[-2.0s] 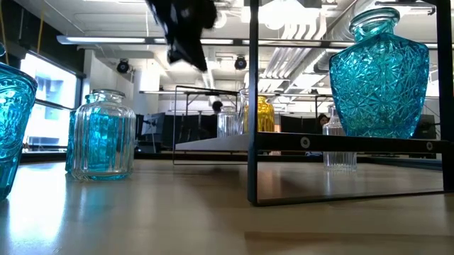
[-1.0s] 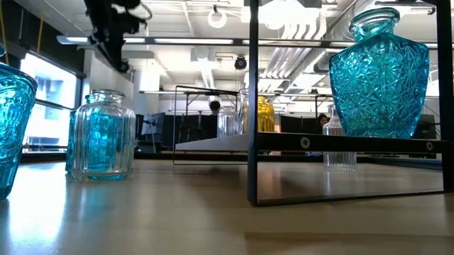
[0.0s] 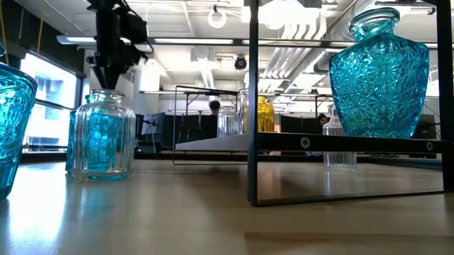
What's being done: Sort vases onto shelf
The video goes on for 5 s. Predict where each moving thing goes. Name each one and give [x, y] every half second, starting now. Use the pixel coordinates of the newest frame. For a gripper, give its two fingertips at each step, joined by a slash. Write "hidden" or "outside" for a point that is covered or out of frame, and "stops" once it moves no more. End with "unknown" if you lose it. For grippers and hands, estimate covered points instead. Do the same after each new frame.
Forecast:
robot's left gripper: [107, 93]/[112, 94] [102, 104]/[106, 107] [103, 103]/[108, 107] [103, 104]/[109, 107] [98, 106]/[102, 110] [101, 107]/[106, 111] [102, 109]/[107, 113] [100, 115]/[102, 116] [98, 113]/[98, 113] [91, 91]/[92, 91] [107, 81]/[108, 81]

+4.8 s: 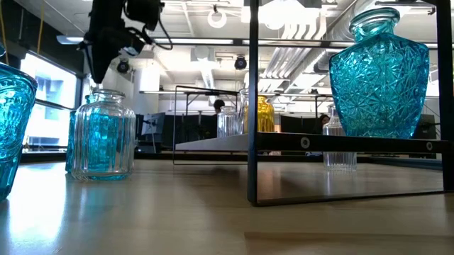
clear tapered glass vase: [104, 120] [124, 110] [153, 101] [174, 104] [185, 106] [191, 109] [189, 111] [188, 113] [193, 113] stops
robot's left gripper: [99, 83]/[99, 83] [116, 78]/[117, 78] [149, 58]/[150, 57] [170, 71]/[170, 71] [180, 76]/[180, 76] [186, 78]/[186, 78] [191, 82]/[191, 82] [191, 82]/[191, 82] [196, 82]/[197, 81] [197, 82]/[198, 82] [213, 55]/[215, 53]

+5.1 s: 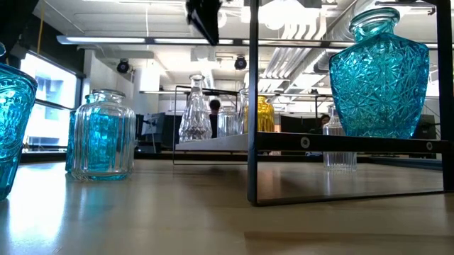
robot's left gripper: [214, 45]/[216, 43] outside outside outside outside [152, 0]/outside [154, 13]/[157, 11] stops
robot's right gripper: outside outside [315, 23]/[315, 23] [323, 21]/[323, 27] [349, 7]/[356, 14] outside outside outside outside outside outside

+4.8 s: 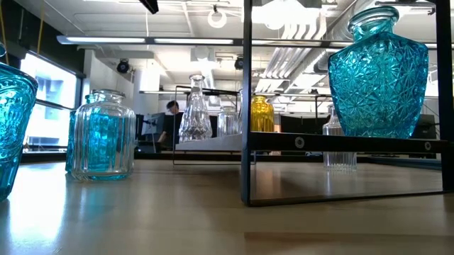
yellow honeycomb glass vase: hidden hidden hidden hidden hidden hidden hidden hidden [444, 44] [398, 49] [341, 57]
robot's right gripper: outside outside outside outside outside outside outside outside outside [404, 27]/[404, 29] [327, 49]/[328, 50]

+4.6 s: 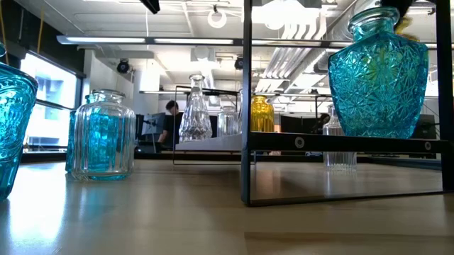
yellow honeycomb glass vase: [389, 50] [329, 59] [270, 68] [224, 79] [231, 96] [231, 104] [233, 106] [233, 105] [232, 104] [232, 104] [233, 109]
robot's right gripper: [386, 35]/[387, 36] [314, 53]/[314, 54] [269, 61]/[270, 63] [229, 55]/[230, 57] [236, 75]/[236, 77] [237, 85]/[237, 86] [237, 86]/[238, 88] [237, 84]/[238, 87] [237, 83]/[237, 86] [237, 82]/[237, 86] [235, 85]/[236, 90]

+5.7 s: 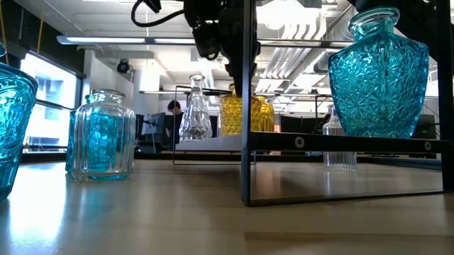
yellow honeycomb glass vase: [240, 114] [240, 114] [235, 106] [238, 113] [238, 113] [238, 113] [238, 113] [238, 113] [238, 113] [238, 114] [234, 114]
robot's left gripper: [158, 14]/[160, 12] [158, 14]/[160, 12] [158, 14]/[160, 12] [158, 14]/[160, 12] [158, 14]/[160, 12] [158, 14]/[160, 11] [154, 10]/[155, 8] outside outside stops
robot's right gripper: [242, 93]/[242, 98] [241, 92]/[242, 97] [237, 81]/[238, 87] [241, 81]/[242, 87] [237, 84]/[238, 88] [239, 56]/[241, 62] [240, 48]/[241, 49] [233, 43]/[233, 43] [250, 61]/[250, 61] [246, 99]/[246, 99] [248, 105]/[248, 105]

